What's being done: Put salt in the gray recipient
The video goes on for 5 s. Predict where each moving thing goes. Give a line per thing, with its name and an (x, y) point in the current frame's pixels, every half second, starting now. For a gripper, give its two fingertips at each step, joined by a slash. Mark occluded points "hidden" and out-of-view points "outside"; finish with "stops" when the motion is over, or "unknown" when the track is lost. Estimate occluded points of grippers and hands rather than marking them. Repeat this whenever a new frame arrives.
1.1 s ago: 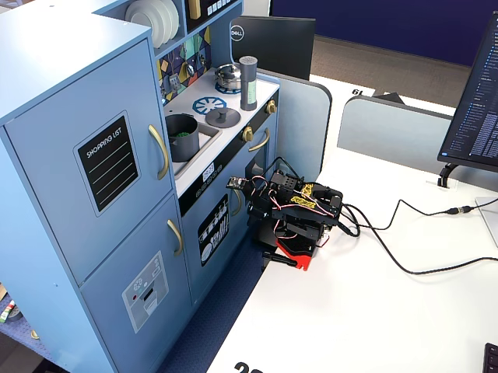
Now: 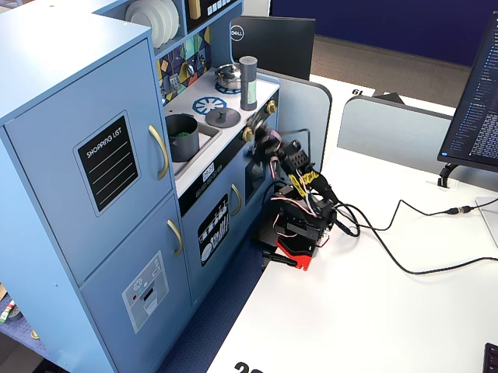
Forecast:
gray salt shaker with green label: (248, 83) (248, 83) (248, 83) (245, 78) (242, 72) (230, 71) (193, 87) (175, 97) (170, 100) (168, 98) (167, 96)
black robot gripper: (244, 159)/(251, 162) (233, 112)/(258, 111) (229, 96)/(258, 90) (228, 83)/(254, 80) (229, 68)/(249, 71) (221, 64)/(235, 65) (189, 94)/(192, 74) (169, 108)/(175, 86) (164, 110)/(170, 88) (163, 107)/(168, 85) (162, 105)/(167, 83)

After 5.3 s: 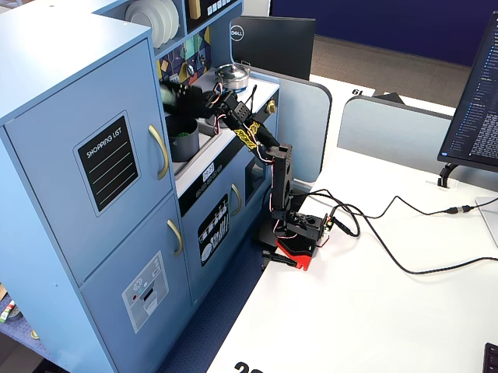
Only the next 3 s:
gray salt shaker with green label: (166, 95) (229, 58) (246, 68) (245, 80) stops
black robot gripper: (161, 103)/(166, 81) (213, 55)/(233, 52) (232, 62)/(251, 62) (232, 73)/(251, 73) (232, 76)/(251, 76) (233, 123)/(249, 128) (235, 171)/(246, 180)

